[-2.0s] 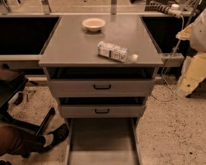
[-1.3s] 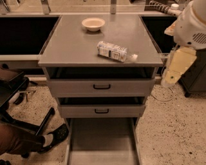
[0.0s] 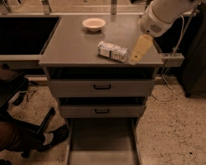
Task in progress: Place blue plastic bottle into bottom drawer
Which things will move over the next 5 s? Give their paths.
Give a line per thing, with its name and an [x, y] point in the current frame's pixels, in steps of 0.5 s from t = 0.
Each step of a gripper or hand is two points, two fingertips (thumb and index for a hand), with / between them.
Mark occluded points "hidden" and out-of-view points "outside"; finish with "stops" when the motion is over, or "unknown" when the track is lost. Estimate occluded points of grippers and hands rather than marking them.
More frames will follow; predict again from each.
clear plastic bottle with blue and white label: [117, 53] [117, 53] [117, 53] [117, 53] [117, 53] [117, 53] [117, 53] [116, 58] [116, 65] [117, 74] [122, 85]
robot gripper with yellow fingers: [132, 63]/[136, 49] [122, 59]/[128, 46] [117, 59]/[124, 46] [114, 62]/[120, 47] [114, 64]/[119, 49] [114, 62]/[117, 50] [114, 59]/[115, 50] [114, 65]/[114, 53] [115, 72]/[113, 59] [117, 81]/[114, 67] [120, 93]/[119, 78]

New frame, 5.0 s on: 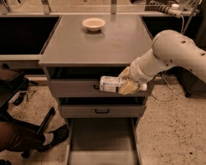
clear plastic bottle with blue and white label: [122, 85] [122, 89] [122, 102] [120, 115] [118, 122] [114, 125] [108, 128] [104, 131] [104, 132] [106, 135] [106, 142]
robot gripper with yellow fingers: [120, 93]/[119, 78] [120, 97]/[119, 81] [119, 109]/[119, 94] [118, 123]/[118, 107] [116, 130]/[116, 114] [112, 132]/[112, 117] [105, 135]/[106, 121] [101, 138]/[101, 124] [101, 139]/[101, 125] [103, 141]/[104, 127] [103, 148]/[105, 135]

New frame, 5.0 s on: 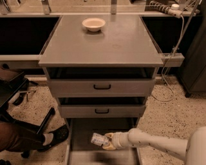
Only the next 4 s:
clear plastic bottle with blue and white label: [106, 142] [105, 149] [105, 149] [105, 149] [106, 150] [106, 150] [106, 150] [106, 151] [105, 153]
robot gripper with yellow fingers: [103, 148]/[105, 135] [102, 154]/[104, 142] [102, 154]/[105, 142] [103, 155]/[105, 143] [103, 156]/[106, 144] [103, 156]/[107, 144] [103, 156]/[107, 144] [104, 158]/[108, 143] [105, 164]/[110, 138]
human hand: outside outside outside outside outside outside [4, 114]/[9, 118] [1, 118]/[3, 123] outside

